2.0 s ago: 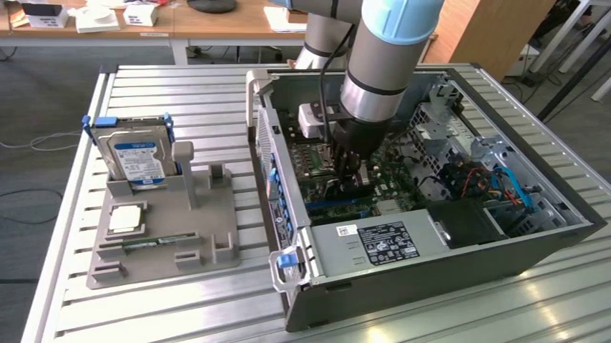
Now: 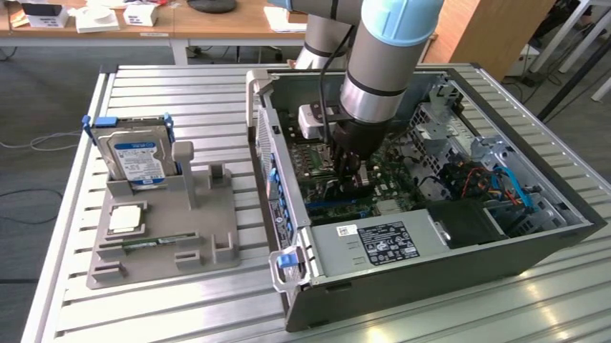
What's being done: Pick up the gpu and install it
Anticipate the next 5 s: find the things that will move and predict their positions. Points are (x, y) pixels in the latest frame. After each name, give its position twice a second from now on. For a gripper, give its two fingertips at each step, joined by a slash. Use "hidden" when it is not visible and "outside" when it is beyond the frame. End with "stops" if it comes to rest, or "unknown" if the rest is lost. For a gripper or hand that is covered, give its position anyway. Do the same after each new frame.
gripper: (337, 186)/(340, 194) (336, 185)/(340, 196) (335, 183)/(341, 197) (336, 182)/(341, 196) (337, 178)/(342, 193) (338, 173)/(344, 188) (340, 168)/(346, 183) (342, 163)/(348, 178) (343, 159)/(349, 173) stops

